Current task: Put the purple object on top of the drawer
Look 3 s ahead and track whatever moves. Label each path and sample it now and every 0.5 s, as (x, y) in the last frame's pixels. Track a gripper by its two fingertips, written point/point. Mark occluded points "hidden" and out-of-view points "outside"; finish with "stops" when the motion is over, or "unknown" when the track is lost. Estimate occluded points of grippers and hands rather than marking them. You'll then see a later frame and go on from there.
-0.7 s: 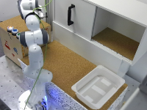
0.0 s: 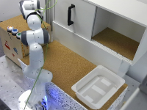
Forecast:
gripper: (39, 22)/(36, 21) (39, 24)/(36, 23) (38, 24)/(36, 23) (38, 24)/(36, 23) (40, 22)/(35, 19) (41, 17)/(35, 15) (47, 16)/(40, 15)

